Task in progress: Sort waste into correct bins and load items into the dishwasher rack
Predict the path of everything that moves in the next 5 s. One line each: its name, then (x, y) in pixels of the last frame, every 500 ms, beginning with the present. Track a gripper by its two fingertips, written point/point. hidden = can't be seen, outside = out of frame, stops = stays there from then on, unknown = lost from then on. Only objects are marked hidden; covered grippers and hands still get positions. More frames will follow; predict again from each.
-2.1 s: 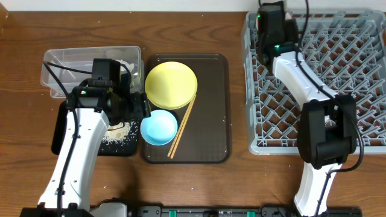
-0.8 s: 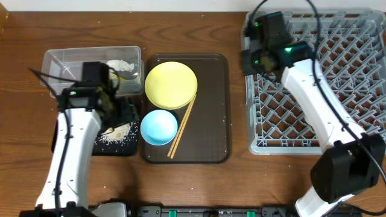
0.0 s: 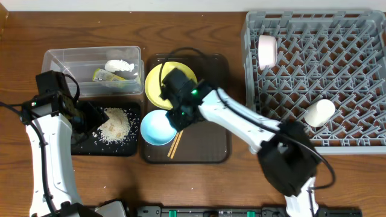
light blue bowl: (159, 127) (192, 88) (242, 45) (309, 5) hidden (310, 26) (301, 34) (291, 43) stops
wooden chopstick: (184, 127) (198, 127) (207, 127) stops
wooden chopstick: (182, 125) (187, 126) (190, 127) stops
robot's right gripper: (173, 125)/(183, 119) (185, 113)/(185, 113) (273, 32)/(273, 32) outside (329, 12)/(329, 12) (324, 23)/(324, 23) (305, 48)/(312, 46) (274, 50)/(293, 48) (211, 94)/(227, 88) (200, 124)/(212, 120) (209, 123)/(209, 123)

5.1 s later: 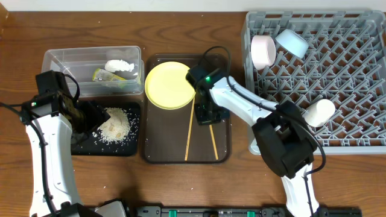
wooden chopstick: (210, 127) (244, 92) (265, 101) (256, 102) (256, 102) hidden hidden (256, 102) stops
wooden chopstick: (190, 127) (190, 127) (190, 127) (190, 127) (190, 127) (191, 127) (198, 124) (236, 101) (255, 95) (260, 99) (261, 99)
robot's right gripper: (211, 122)/(211, 122) (248, 87)/(248, 87) (265, 95)/(265, 95) (256, 90)/(267, 90) (207, 92)/(220, 88) (183, 130)/(195, 126) (198, 128)/(198, 128) (231, 90)/(231, 90) (258, 95)/(258, 95) (255, 101)/(263, 100) (239, 66)/(253, 64)

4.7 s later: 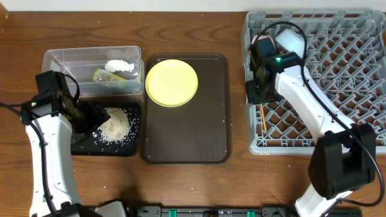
yellow plate: (171, 83) (171, 83) (171, 83) (175, 91) (218, 62) (269, 60) (310, 68) (305, 78) (302, 81) stops
robot's left gripper: (83, 134)/(103, 116) (83, 134)/(103, 116) (83, 134)/(103, 116) (83, 134)/(103, 116) (83, 134)/(103, 116) (83, 134)/(103, 116) (83, 134)/(103, 116) (83, 134)/(103, 116) (83, 134)/(103, 116) (103, 116)/(125, 105) (107, 132)/(132, 125)
robot's right gripper: (255, 98)/(264, 97) (216, 65)/(231, 61) (192, 80)/(203, 78) (199, 86)/(200, 86) (241, 52)/(241, 52) (324, 42)/(324, 42) (343, 50)/(343, 50) (329, 58)/(329, 58) (297, 69)/(315, 66) (288, 75)/(313, 75) (273, 98)/(302, 101)

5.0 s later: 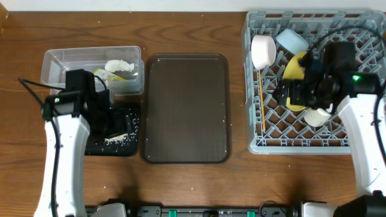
robot's left gripper: (107, 132)/(133, 126) (97, 139)/(126, 135) (95, 140)/(124, 135) (95, 140)/(124, 135) (95, 140)/(124, 135) (95, 140)/(124, 135) (95, 140)/(125, 135) (95, 140)/(125, 135) (94, 140)/(124, 136) (99, 127)/(128, 126) (102, 125)/(129, 123)
robot's right gripper: (273, 96)/(302, 99) (272, 121)/(304, 120) (276, 130)/(308, 130) (280, 125)/(314, 125) (290, 125)/(327, 123) (278, 124)/(312, 120) stops

